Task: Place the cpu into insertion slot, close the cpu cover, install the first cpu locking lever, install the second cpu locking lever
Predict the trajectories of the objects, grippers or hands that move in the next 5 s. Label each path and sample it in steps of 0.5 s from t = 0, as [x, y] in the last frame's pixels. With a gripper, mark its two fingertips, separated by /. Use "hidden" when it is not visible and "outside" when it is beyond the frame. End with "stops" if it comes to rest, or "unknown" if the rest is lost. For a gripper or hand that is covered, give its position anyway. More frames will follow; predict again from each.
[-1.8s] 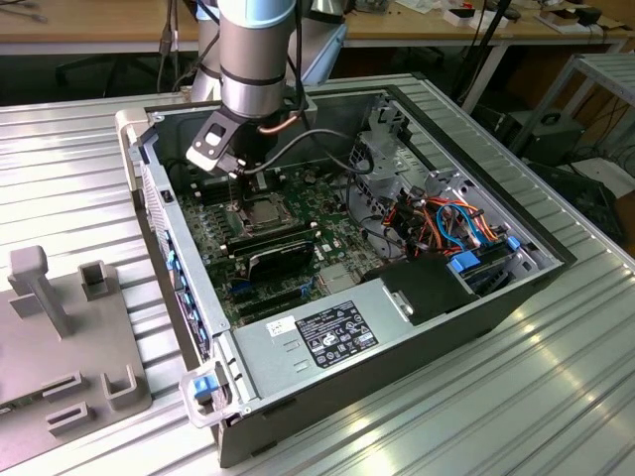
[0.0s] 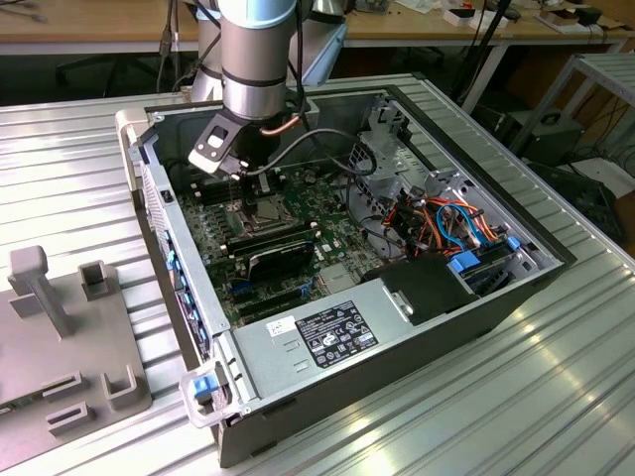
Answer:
gripper: [252, 208]/[252, 208] [259, 206]/[259, 206] [265, 205]/[265, 205] [268, 204]/[268, 204] [271, 204]/[271, 203] [271, 204]/[271, 203] [272, 201]/[271, 201] [273, 192]/[273, 191] [276, 174]/[275, 174] stops

